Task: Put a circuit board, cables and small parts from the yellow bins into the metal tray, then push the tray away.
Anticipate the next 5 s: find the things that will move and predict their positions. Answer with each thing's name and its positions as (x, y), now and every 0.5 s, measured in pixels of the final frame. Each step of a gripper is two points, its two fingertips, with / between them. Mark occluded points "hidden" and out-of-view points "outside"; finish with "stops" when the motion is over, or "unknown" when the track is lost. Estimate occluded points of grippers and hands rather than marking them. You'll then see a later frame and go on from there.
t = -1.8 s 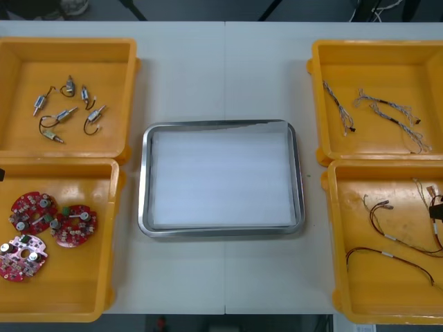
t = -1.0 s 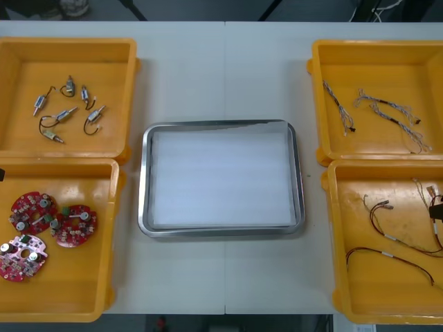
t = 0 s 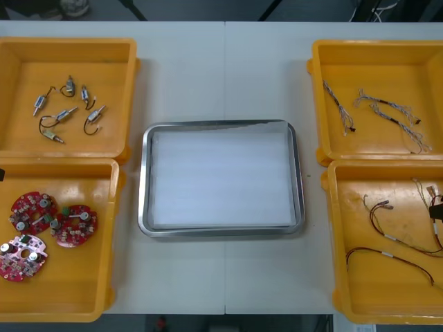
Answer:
red circuit board: (21, 258) (21, 258) (21, 258) (21, 258) (21, 258) (21, 258) (21, 258) (21, 258) (21, 258) (21, 258) (27, 248)
red circuit board: (34, 213) (34, 213) (34, 213) (34, 213) (34, 213) (34, 213) (34, 213) (34, 213) (34, 213) (34, 213) (37, 196)
robot's left gripper: (3, 177)/outside (3, 177)/outside (3, 177)/outside (3, 178)/outside (6, 179)/outside (9, 200)/outside (2, 220)/outside (16, 233)/outside (21, 242)/outside (24, 244)/(2, 246) (16, 244)/(9, 245)
robot's right gripper: (430, 213)/outside (430, 213)/outside (430, 213)/outside (430, 213)/outside (433, 205)/outside (440, 214)/outside outside (440, 218)/outside (425, 227)/outside (422, 234)/outside (420, 235)/(442, 237)

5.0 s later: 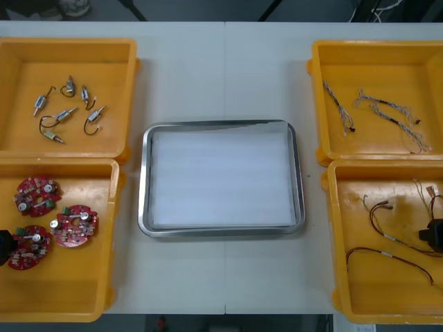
red circuit board: (27, 248) (19, 252) (10, 232) (57, 210) (103, 187) (154, 189) (177, 193) stops
red and black cable: (435, 223) (435, 223) (436, 220) hidden hidden (441, 137) (434, 156) (426, 181) (426, 179) (392, 170) (336, 164)
robot's left gripper: (16, 244)/(9, 245) (8, 247)/(1, 247) outside (35, 189)/(28, 187) (94, 179)/(87, 175) (148, 180)/(141, 177) (169, 185)/(163, 182) (167, 188)/(161, 185) (173, 191)/(154, 183) (148, 173)/(126, 165) (102, 128)/(77, 126)
robot's right gripper: (420, 235)/(442, 237) (423, 235)/(440, 237) (433, 233)/(433, 233) outside outside outside outside (435, 195)/(435, 195) (435, 193)/(435, 193) (401, 181)/(401, 181) (345, 172)/(345, 172)

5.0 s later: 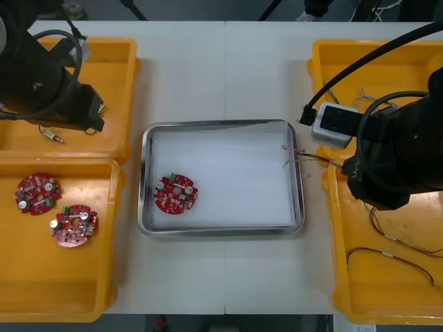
red and black cable: (336, 164) (289, 177) (267, 192) (247, 203) (243, 201) stops
small silver solenoid with wire: hidden hidden hidden (41, 101) (41, 101) (41, 101) (47, 98) (57, 94) (67, 89) (104, 108) (148, 131)
robot's left gripper: (102, 128)/(77, 126) (66, 116)/(43, 112) (55, 94)/(34, 87) (51, 89)/(30, 84) (49, 97)/(29, 91) (52, 108)/(32, 103) (50, 107)/(44, 106) (58, 101)/(53, 98) (69, 94)/(61, 92) (108, 109)/(100, 109) (156, 138)/(149, 137)
robot's right gripper: (345, 172)/(345, 172) (291, 180)/(291, 180) (247, 184)/(247, 184) (251, 206)/(251, 206) (248, 215)/(248, 196) (257, 209)/(258, 184) (265, 162)/(272, 135) (331, 115)/(347, 92) (394, 94)/(418, 79) (411, 101)/(435, 91) (413, 111)/(433, 103)

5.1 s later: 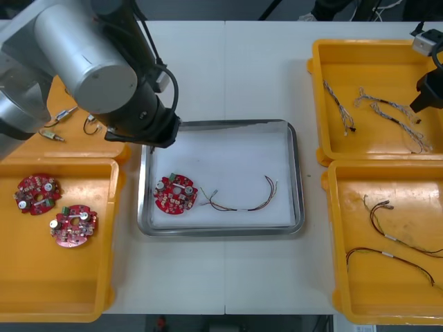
small silver solenoid with wire: (156, 136) (170, 145) (186, 158) stops
grey twisted cable: (401, 127) (401, 127) (401, 127) (401, 127) (401, 127) (401, 127) (401, 127) (395, 124) (395, 96) (368, 64) (298, 112)
robot's left gripper: (162, 142)/(155, 141) (178, 156)/(172, 155) (189, 159)/(168, 156) (190, 159)/(169, 156) (180, 144)/(158, 144) (132, 114)/(109, 112) (80, 107)/(55, 109) (63, 104)/(40, 103) (56, 113)/(34, 115) (56, 125)/(35, 128) (62, 122)/(41, 125)
robot's right gripper: (412, 110)/(432, 101) (408, 115)/(424, 104) (397, 124)/(412, 114) (392, 119)/(407, 108) (389, 133)/(403, 122) (386, 131)/(400, 119) (392, 127)/(394, 125) (390, 128)/(391, 128) (408, 116)/(408, 116) (371, 69)/(371, 69) (302, 114)/(302, 113)

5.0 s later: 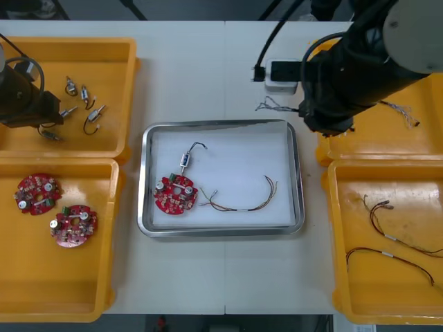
grey twisted cable: (298, 112) (253, 137) (249, 147) (245, 156) stops
small silver solenoid with wire: (49, 133) (49, 133) (47, 134) (45, 135) (40, 119) (34, 103) (30, 90) (29, 88) (30, 91) (37, 106) (48, 109)
small silver solenoid with wire: (62, 116) (62, 116) (62, 116) (62, 116) (63, 111) (64, 106) (66, 102) (75, 104) (75, 105) (79, 110) (80, 112)
robot's left gripper: (62, 122)/(41, 125) (56, 130)/(35, 133) (57, 135)/(37, 138) (50, 135)/(45, 136) (49, 125)/(43, 126) (37, 103)/(31, 103) (38, 88)/(31, 88) (38, 86)/(31, 86) (39, 89)/(32, 88) (46, 105)/(39, 105) (53, 108)/(46, 108)
robot's right gripper: (302, 114)/(302, 113) (259, 137)/(259, 136) (250, 148)/(250, 147) (245, 153)/(245, 153) (240, 168)/(240, 147) (248, 168)/(248, 144) (242, 158)/(255, 134) (289, 154)/(310, 141) (360, 167)/(384, 163) (403, 178)/(430, 177) (431, 200)/outside

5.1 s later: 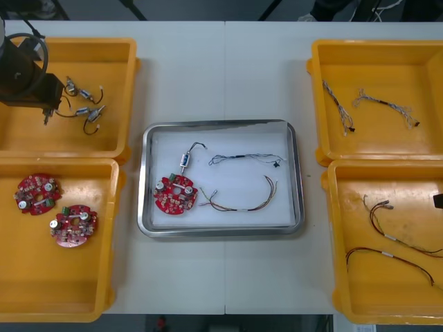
small silver solenoid with wire: (50, 109) (53, 113) (44, 101) (52, 92) (94, 109) (143, 134) (192, 158) stops
robot's left gripper: (56, 107)/(50, 107) (61, 112)/(55, 111) (54, 99)/(47, 98) (57, 91)/(50, 90) (109, 108)/(101, 107) (174, 142)/(167, 142) (197, 156)/(191, 156) (198, 160)/(192, 160) (206, 160)/(185, 160) (194, 145)/(172, 147) (144, 123)/(120, 124)
robot's right gripper: (434, 202)/outside (442, 204)/outside outside outside outside outside (441, 205)/outside (440, 205)/outside (440, 205)/outside (430, 205)/outside (373, 195)/(397, 187)

